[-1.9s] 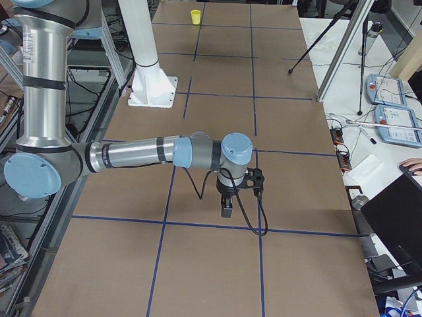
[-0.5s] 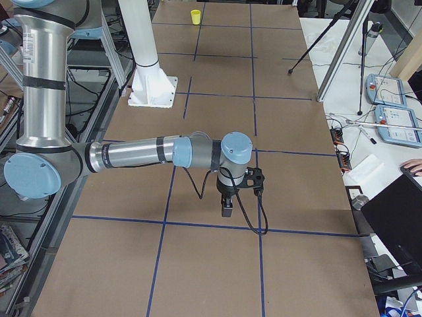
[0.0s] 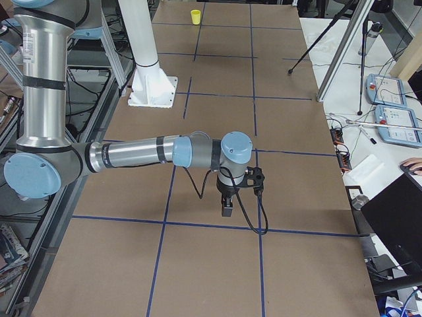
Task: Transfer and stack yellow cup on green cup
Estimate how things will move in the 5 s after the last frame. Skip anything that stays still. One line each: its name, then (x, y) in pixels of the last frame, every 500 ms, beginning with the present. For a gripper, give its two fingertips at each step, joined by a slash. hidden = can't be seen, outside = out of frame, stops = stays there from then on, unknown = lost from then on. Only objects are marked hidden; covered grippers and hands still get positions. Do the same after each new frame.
robot's left gripper: outside outside/(241, 2) outside/(233, 6) (224, 4)/(229, 11) outside/(226, 5) (214, 1)/(223, 6) (206, 4)/(216, 8) (197, 5)/(208, 7) (193, 12)/(204, 14) (191, 17)/(202, 18) (191, 18)/(201, 18)

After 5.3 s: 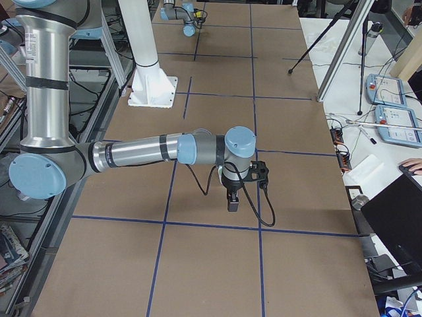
robot's left gripper: (191, 18)/(202, 18) (191, 18)/(202, 18) (192, 17)/(202, 17) (194, 16)/(201, 16) (193, 10)/(201, 10) (200, 3)/(207, 4) outside outside outside outside outside/(280, 3)
robot's right gripper: (229, 186)/(231, 208) (231, 184)/(233, 206) (231, 183)/(234, 205) (232, 182)/(234, 204) (232, 181)/(234, 203) (231, 181)/(234, 203) (231, 181)/(233, 203) (231, 181)/(233, 203) (231, 182)/(232, 203) (230, 181)/(232, 203) (230, 175)/(233, 196)

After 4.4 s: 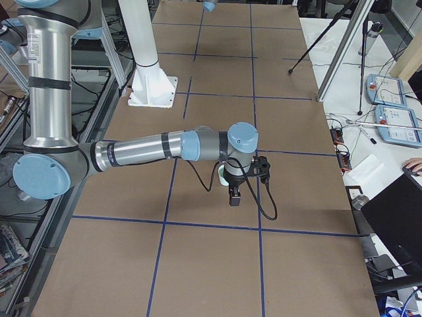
yellow cup: hidden hidden hidden (275, 21) hidden hidden hidden hidden hidden (238, 71) (238, 71)
robot's left gripper: outside outside/(279, 1) (277, 15)/(281, 19) (271, 33)/(273, 37) (259, 46)/(260, 51) (254, 58)/(254, 65) (248, 66)/(249, 73) (244, 69)/(244, 77) stops
robot's right gripper: (230, 181)/(232, 203) (230, 176)/(232, 198) (238, 163)/(243, 184) (252, 136)/(256, 155) (261, 109)/(263, 126) (257, 91)/(259, 107) (257, 73)/(258, 87) (252, 59)/(253, 71) (244, 62)/(245, 72) (243, 66)/(244, 77) (241, 67)/(242, 78)

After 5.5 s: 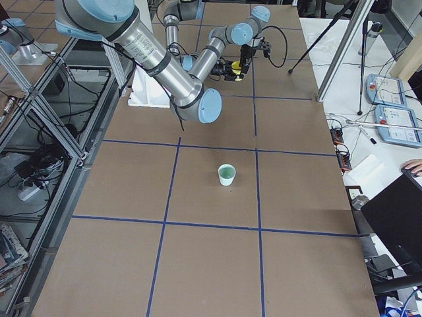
yellow cup: (238, 71) (238, 71) (239, 70) (239, 69) (240, 65) (244, 57) (246, 59) (245, 71) (244, 83) (241, 101) (236, 121)
robot's left gripper: (243, 70)/(243, 77) (243, 70)/(243, 77) (243, 70)/(243, 77) (242, 68)/(242, 78) (242, 68)/(242, 78) (241, 68)/(241, 79) (241, 64)/(241, 75) (249, 50)/(247, 61) (265, 43)/(263, 54) (266, 43)/(266, 53) (260, 43)/(260, 52)
robot's right gripper: (240, 68)/(241, 77) (238, 69)/(239, 76) (238, 72)/(238, 72) (238, 71)/(238, 71) (240, 68)/(240, 68) (244, 57)/(244, 58) (251, 54)/(251, 55) (251, 69)/(251, 69) (244, 86)/(244, 87) (238, 109)/(239, 110) (237, 127)/(237, 128)

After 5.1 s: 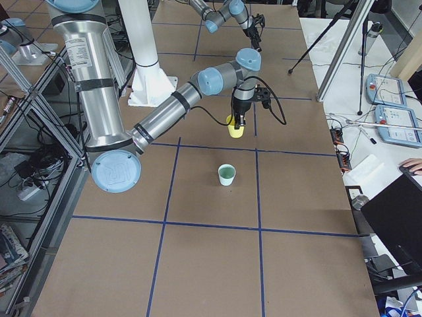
yellow cup: (235, 126) (232, 139) (229, 153) (226, 163) (227, 163) (227, 166) (226, 169) (226, 172) (226, 172) (226, 172) hidden
robot's left gripper: (259, 43)/(259, 52) (258, 44)/(258, 52) (257, 44)/(258, 52) (257, 44)/(258, 52) (257, 44)/(257, 51) (257, 44)/(257, 51) (257, 43)/(257, 51) (255, 44)/(255, 51) (251, 33)/(249, 42) (249, 13)/(245, 21) outside/(239, 4)
robot's right gripper: (237, 131)/(237, 131) (236, 150)/(236, 150) (233, 164)/(233, 164) (226, 166)/(226, 167) (227, 167)/(227, 167) (228, 168)/(228, 169) (228, 167)/(229, 170) (229, 158)/(232, 175) (233, 164)/(238, 183) (228, 172)/(233, 192) (225, 180)/(227, 201)

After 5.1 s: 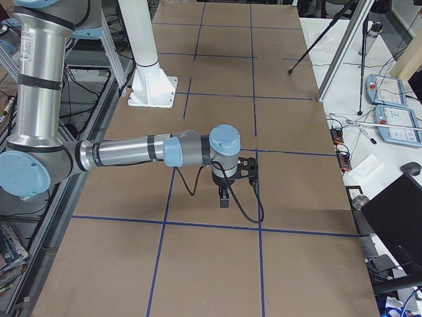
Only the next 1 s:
robot's left gripper: outside/(236, 3) outside/(228, 3) outside/(227, 4)

